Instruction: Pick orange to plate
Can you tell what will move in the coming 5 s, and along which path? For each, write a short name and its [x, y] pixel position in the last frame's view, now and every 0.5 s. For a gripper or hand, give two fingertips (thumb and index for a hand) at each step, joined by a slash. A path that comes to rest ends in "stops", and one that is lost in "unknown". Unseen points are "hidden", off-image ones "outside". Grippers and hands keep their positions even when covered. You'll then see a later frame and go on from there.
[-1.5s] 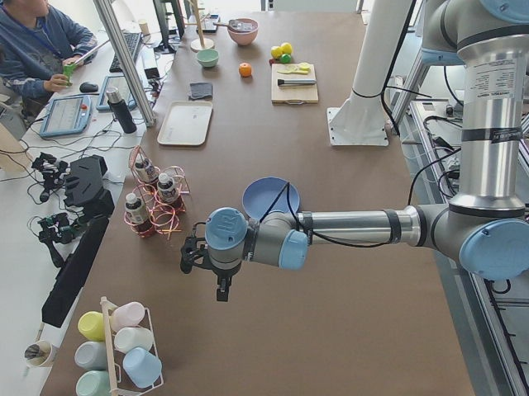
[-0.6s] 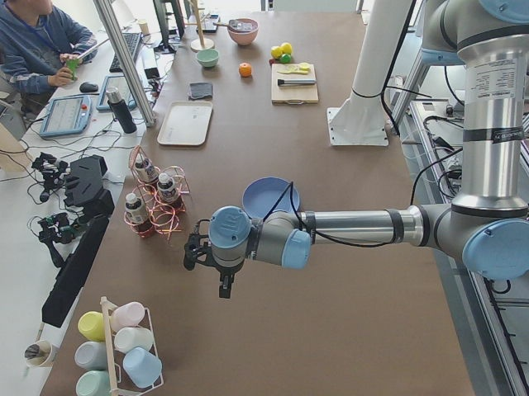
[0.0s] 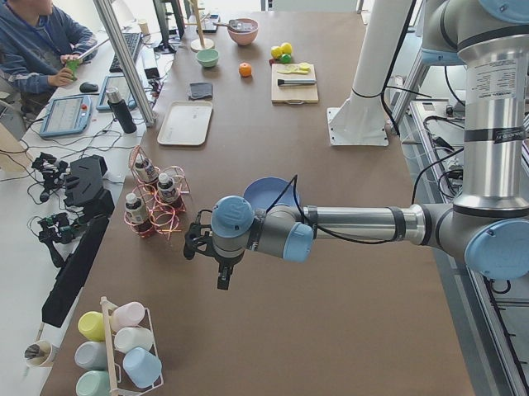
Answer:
blue plate: [271, 200] [271, 200] [271, 200] [271, 200] [271, 200] [271, 200] [271, 200] [271, 198] [272, 192] [268, 176] [257, 143]
green-handled reacher tool: [98, 47] [98, 47] [98, 47] [97, 46] [96, 41] [95, 37] [94, 35] [93, 34] [93, 34] [94, 36] [97, 42]
hand on the left: [69, 69]/[72, 74] [68, 69]/[72, 75] [67, 69]/[71, 75] [66, 68]/[69, 73] [60, 61]/[62, 63] [56, 55]/[60, 55] [53, 50]/[59, 49] [52, 47]/[58, 46] [51, 47]/[57, 46] [53, 50]/[59, 50] [61, 59]/[66, 60]
robot's left gripper: [224, 282]/[230, 252] [217, 274]/[225, 244] [216, 262]/[225, 234] [222, 248]/[232, 220] [209, 224]/[219, 199] [229, 228]/[235, 206] [261, 234]/[266, 214] [271, 229]/[275, 213] [272, 222]/[272, 220] [254, 196]/[254, 194] [239, 154]/[239, 153]
robot's right gripper: [267, 6]/outside [266, 6]/outside [264, 6]/outside [251, 1]/outside [243, 8]/[241, 1] [244, 22]/[242, 13] stops

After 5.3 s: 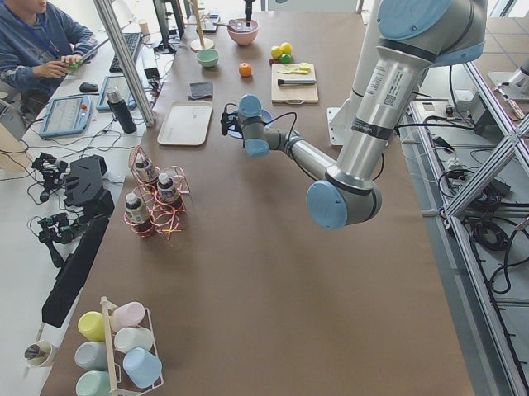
orange: [246, 70] [246, 70] [246, 70] [246, 70] [246, 70] [246, 70] [246, 70] [246, 70] [245, 70] [247, 81] [251, 97]
hand on the left: [65, 64]/[70, 67] [65, 63]/[70, 65] [65, 63]/[70, 67] [66, 64]/[70, 68] [67, 65]/[71, 70] [67, 66]/[71, 71] [68, 66]/[72, 71] [67, 67]/[71, 71] [67, 67]/[70, 71] [61, 57]/[65, 59] [52, 41]/[55, 40]
robot's left gripper: [244, 141]/[244, 140] [253, 134]/[253, 133] [252, 138]/[252, 134] [230, 155]/[234, 137] [214, 201]/[224, 182] [225, 240]/[234, 215] [227, 245]/[237, 220] [227, 245]/[237, 220] [229, 247]/[238, 222] [230, 248]/[239, 223] [232, 250]/[241, 224]
robot's right gripper: [245, 25]/[245, 17] [245, 26]/[245, 17] [245, 26]/[245, 17] [245, 27]/[245, 18] [245, 31]/[245, 22] [239, 50]/[240, 42] [238, 67]/[239, 58] [240, 73]/[241, 64] [241, 75]/[242, 67] [238, 79]/[240, 72] [240, 102]/[244, 94]

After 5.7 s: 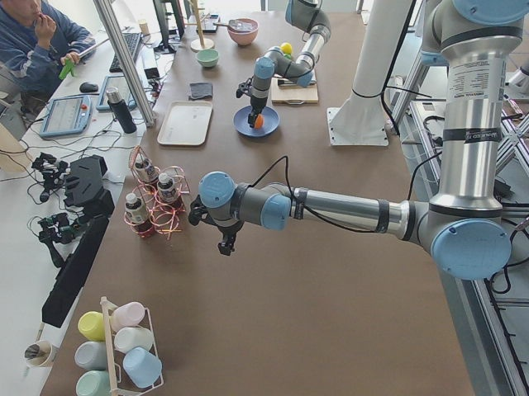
hand on the left: [39, 18]/[42, 13] [39, 17]/[42, 11] [39, 17]/[42, 10] [38, 19]/[43, 12] [37, 20]/[43, 14] [40, 27]/[48, 22] [59, 48]/[67, 48] [78, 69]/[84, 73] [76, 67]/[82, 71] [74, 65]/[80, 68] [74, 64]/[79, 67]
hand on the right: [63, 59]/[73, 63] [65, 62]/[75, 65] [68, 65]/[79, 68] [71, 65]/[81, 70] [74, 66]/[84, 72] [75, 66]/[85, 72] [72, 60]/[80, 67] [69, 55]/[75, 62] [72, 56]/[78, 62] [75, 56]/[81, 61] [63, 39]/[65, 43]
robot's left gripper: [231, 250]/[241, 224] [231, 250]/[241, 224] [233, 252]/[241, 226] [235, 262]/[244, 236] [238, 266]/[247, 240] [239, 269]/[247, 243] [239, 274]/[246, 247] [241, 278]/[246, 251] [240, 286]/[246, 259] stops
robot's right gripper: [250, 127]/[255, 118] [246, 124]/[252, 115] [238, 107]/[244, 97] [227, 68]/[230, 58] [234, 28]/[232, 19] [255, 6]/outside outside outside [264, 1]/outside stops

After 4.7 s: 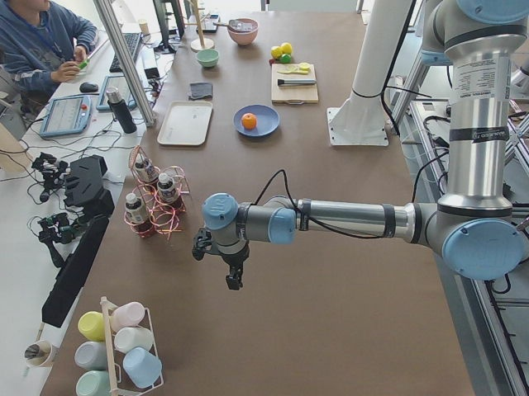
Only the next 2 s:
hand on the right: [76, 56]/[82, 61] [51, 23]/[48, 26] [43, 9]/[37, 11] [46, 7]/[40, 6] [46, 7]/[42, 1]

